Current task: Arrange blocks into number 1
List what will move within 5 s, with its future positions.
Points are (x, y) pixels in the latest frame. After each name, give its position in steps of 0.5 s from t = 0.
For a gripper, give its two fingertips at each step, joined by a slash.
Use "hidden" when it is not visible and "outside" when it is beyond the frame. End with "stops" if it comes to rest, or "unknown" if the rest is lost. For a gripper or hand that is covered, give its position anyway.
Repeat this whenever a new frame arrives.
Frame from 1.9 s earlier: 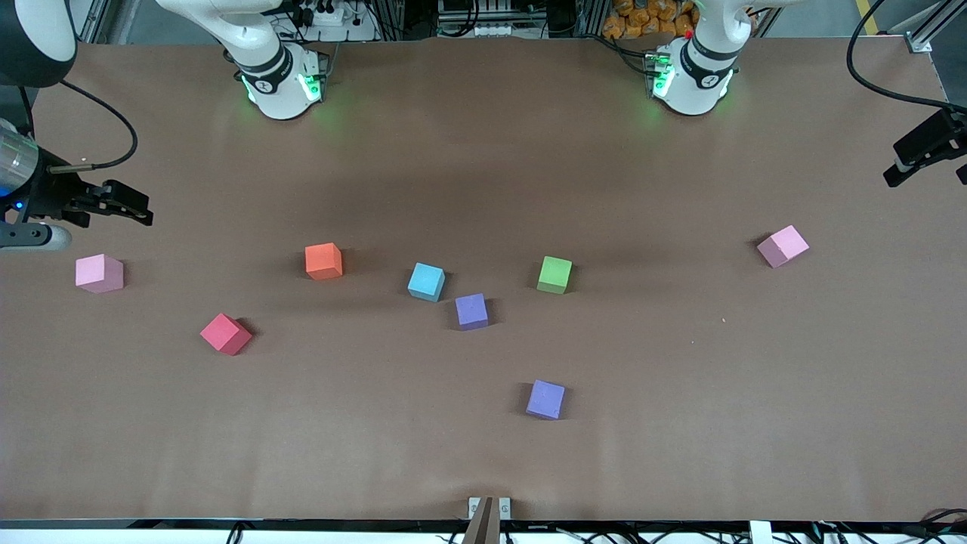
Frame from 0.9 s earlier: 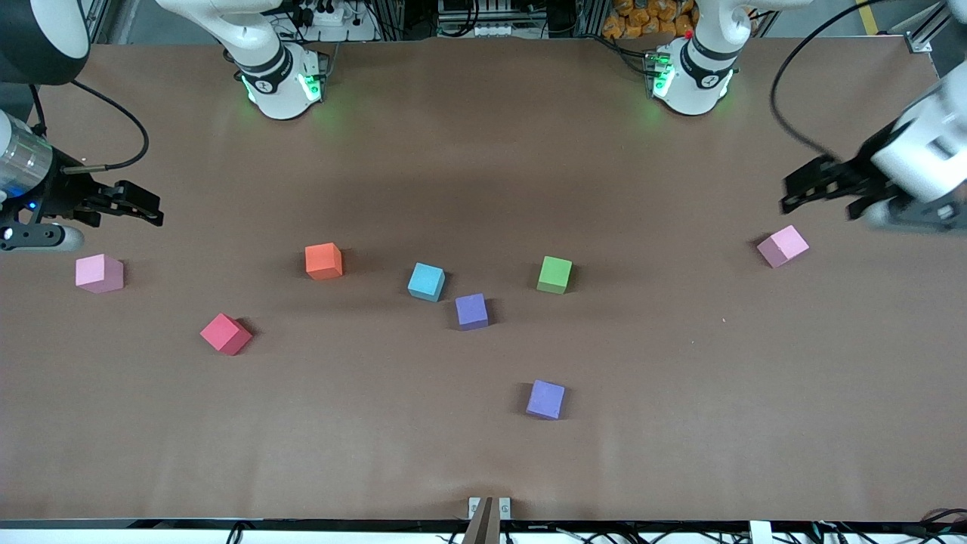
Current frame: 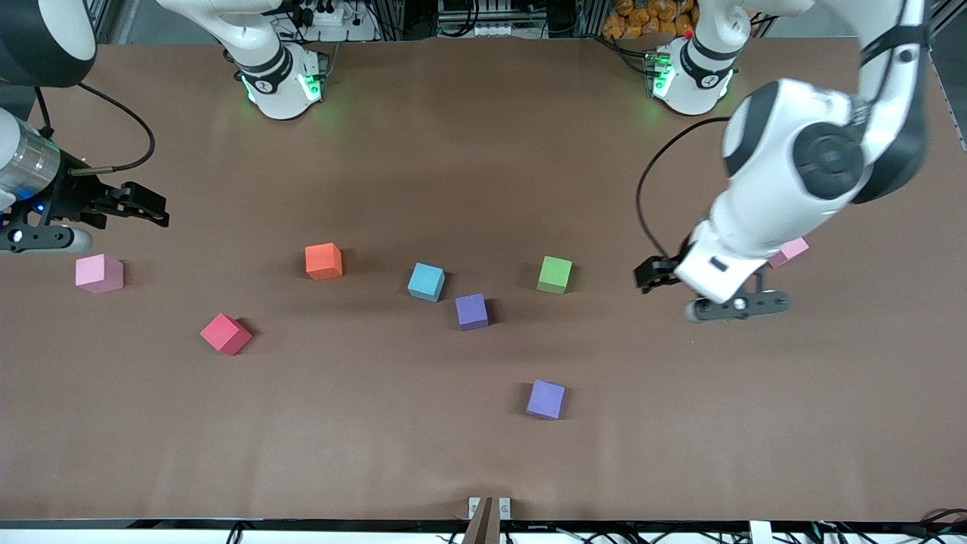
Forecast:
cyan block: (426, 281) (426, 281) (426, 281) (426, 281) (426, 281) (426, 282) (426, 284) (439, 258) (459, 220) (479, 182) (481, 166)
robot's left gripper: (645, 290)/(697, 284) (576, 304)/(622, 293) (540, 311)/(579, 291) (486, 297)/(527, 284) (493, 303)/(537, 302) (520, 289)/(561, 294) (538, 276)/(579, 283) (545, 271)/(585, 278) (539, 269)/(578, 275) (537, 271)/(575, 278) (543, 276)/(573, 283)
robot's right gripper: (108, 223)/(165, 222) (110, 223)/(168, 221) (135, 219)/(192, 213) (294, 243)/(343, 242) (359, 264)/(402, 269) (393, 268)/(432, 275) (405, 276)/(443, 283) (412, 278)/(447, 283) (427, 245)/(451, 246) (465, 179)/(487, 179) (471, 159)/(491, 159)

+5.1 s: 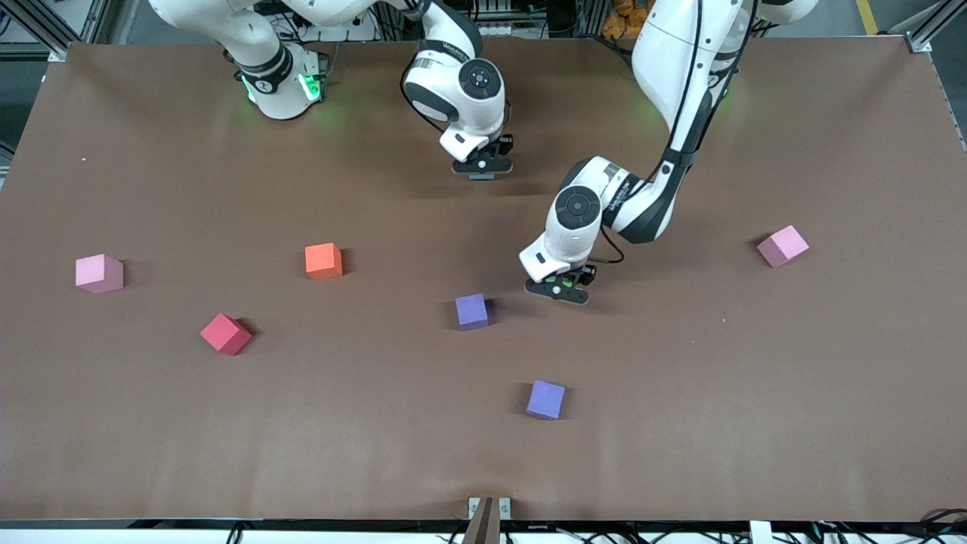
green block: (554, 275) (555, 274) (568, 264) (552, 244) (508, 212) (482, 192) stops
orange block: (323, 261) (323, 261) (323, 261) (324, 261) (324, 261) (326, 261) (330, 261) (334, 261) (366, 251) (428, 226) (472, 209)
robot's left gripper: (544, 277)/(571, 283) (544, 278)/(570, 283) (556, 260)/(584, 263) (531, 240)/(558, 237) (482, 202)/(508, 198) (466, 198)/(491, 196) (467, 190)/(492, 188) (462, 187)/(496, 184) (482, 191)/(521, 190) (561, 214)/(603, 221) (663, 223)/(705, 235)
robot's right gripper: (470, 159)/(490, 159) (465, 164)/(494, 163) (426, 187)/(467, 183) (311, 259)/(355, 249) (288, 270)/(330, 261) (294, 267)/(333, 260) (309, 268)/(336, 263) (306, 267)/(332, 264) (346, 257)/(372, 256) (415, 221)/(441, 222) (462, 213)/(487, 214)

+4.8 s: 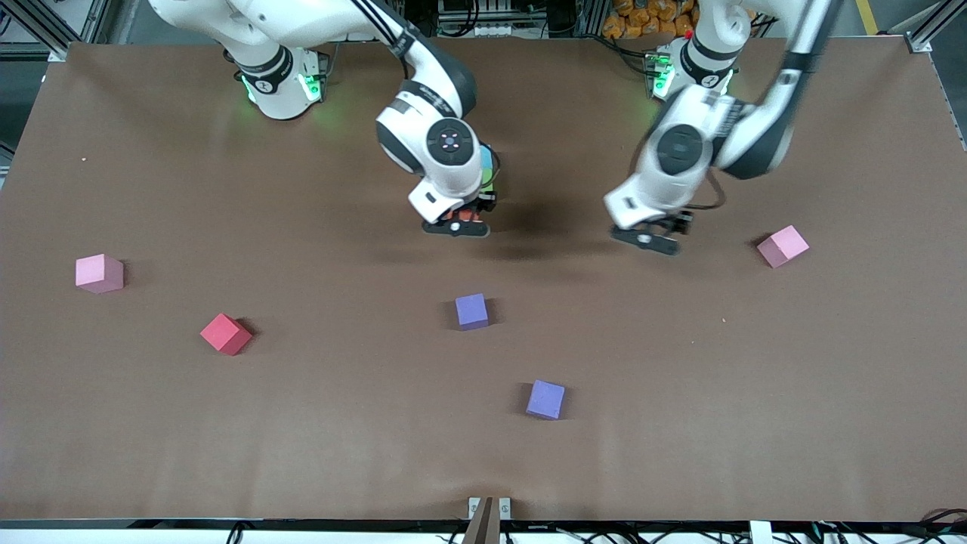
pink block: (783, 246) (783, 246) (783, 246) (783, 246) (783, 246) (783, 246) (783, 246) (783, 246) (783, 246) (758, 249) (731, 252)
robot's left gripper: (626, 219)/(667, 231) (681, 226)/(723, 240) (737, 232)/(776, 255) (760, 228)/(792, 258) (767, 231)/(795, 261) (777, 233)/(806, 263) (779, 231)/(808, 261) (773, 230)/(802, 259) (772, 237)/(792, 257) (767, 243)/(790, 259) (716, 240)/(743, 251)
robot's right gripper: (449, 210)/(474, 212) (469, 212)/(493, 213) (468, 215)/(492, 215) (469, 217)/(492, 217) (469, 217)/(493, 217) (468, 214)/(492, 214) (465, 211)/(495, 212) (460, 228)/(500, 230) (446, 273)/(487, 270) (445, 295)/(486, 291) (446, 308)/(486, 305)

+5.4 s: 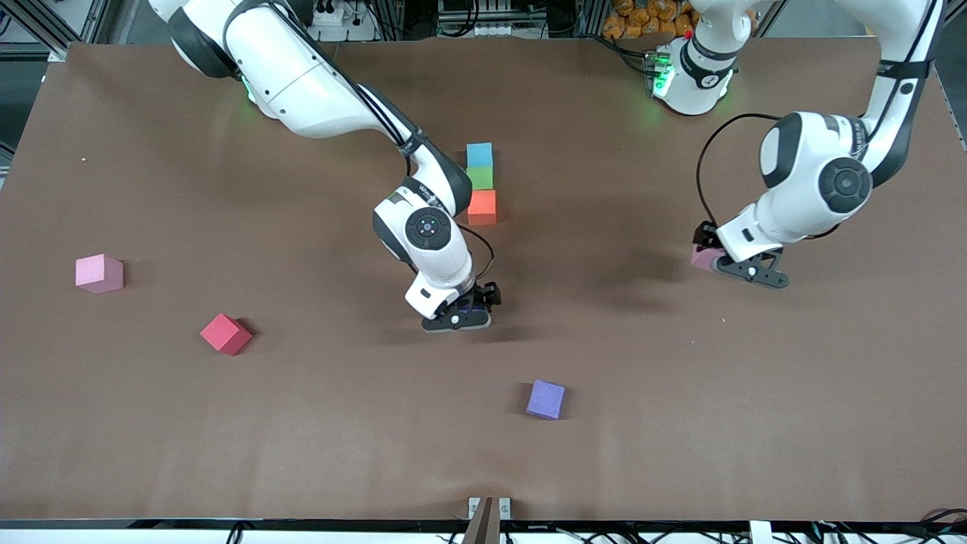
pink block: (712, 254) (692, 259) (677, 264) (639, 261) (583, 248) hidden hidden hidden hidden hidden hidden
purple block: (470, 310) (418, 308) (356, 307) (278, 272) (226, 258) (230, 257) (234, 255) (239, 254) (254, 251) stops
robot's left gripper: (700, 249)/(727, 257) (671, 260)/(700, 266) (665, 262)/(693, 267) (626, 261)/(654, 261) (557, 247)/(584, 241) (501, 218)/(527, 214) (490, 218)/(515, 216) (489, 219)/(515, 217) (488, 219)/(514, 217) (483, 227)/(509, 224) (473, 231)/(499, 226)
robot's right gripper: (449, 314)/(487, 310) (444, 324)/(469, 322) (351, 314)/(378, 311) (255, 275)/(284, 271) (210, 261)/(240, 257) (212, 261)/(242, 257) (214, 261)/(244, 256) (220, 259)/(250, 254) (237, 257)/(266, 251) stops

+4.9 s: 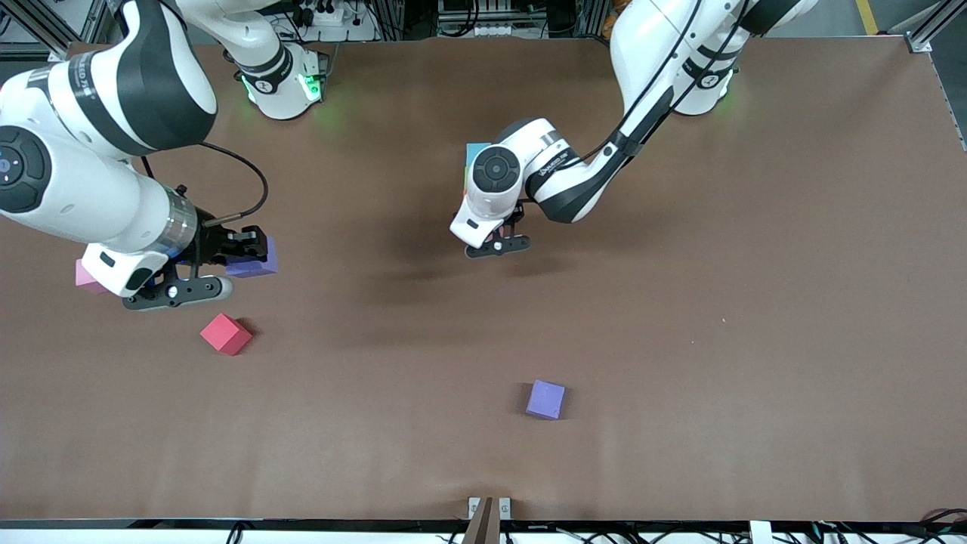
purple block: (251, 255) (251, 255) (251, 256) (252, 257) (254, 258) (258, 261) (315, 267) (418, 268) (467, 269) (480, 259) (482, 252)
robot's left gripper: (474, 228)/(500, 224) (467, 237)/(493, 231) (467, 239)/(492, 234) (463, 233)/(487, 229) (467, 232)/(492, 227) (464, 239)/(503, 232) (581, 286)/(626, 281) (748, 311)/(804, 300) (790, 280)/(854, 271) (866, 213)/(939, 217) (835, 214)/(901, 214)
robot's right gripper: (234, 261)/(263, 256) (234, 261)/(263, 256) (235, 262)/(264, 257) (235, 262)/(264, 257) (236, 262)/(265, 257) (238, 265)/(267, 260) (293, 272)/(322, 268) (407, 273)/(433, 270) (449, 276)/(473, 272) (465, 268)/(486, 263) (471, 261)/(492, 256)

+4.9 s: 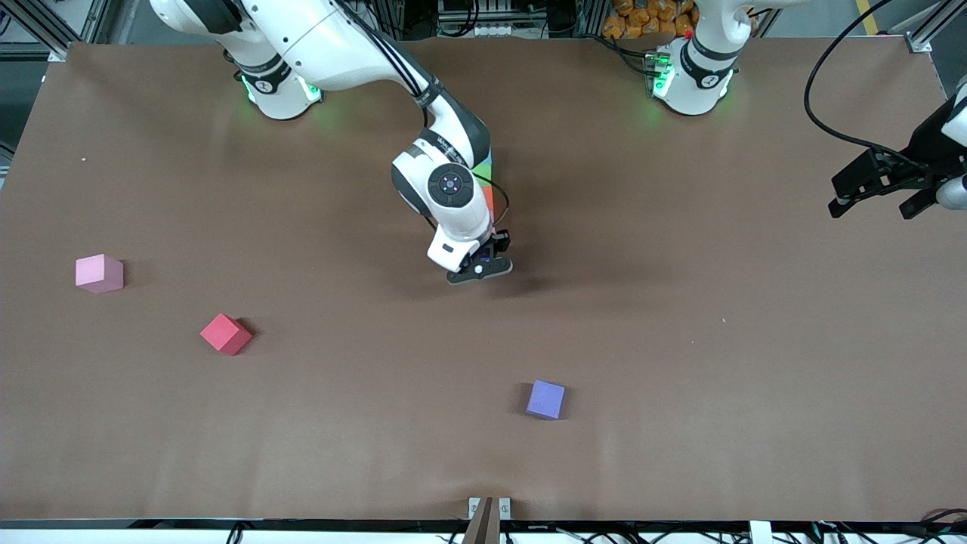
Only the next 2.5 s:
robot's right gripper: (470, 262)/(491, 257) (473, 257)/(494, 253) (465, 259)/(497, 253) (415, 276)/(458, 272) (270, 274)/(320, 277) (112, 249)/(167, 255)

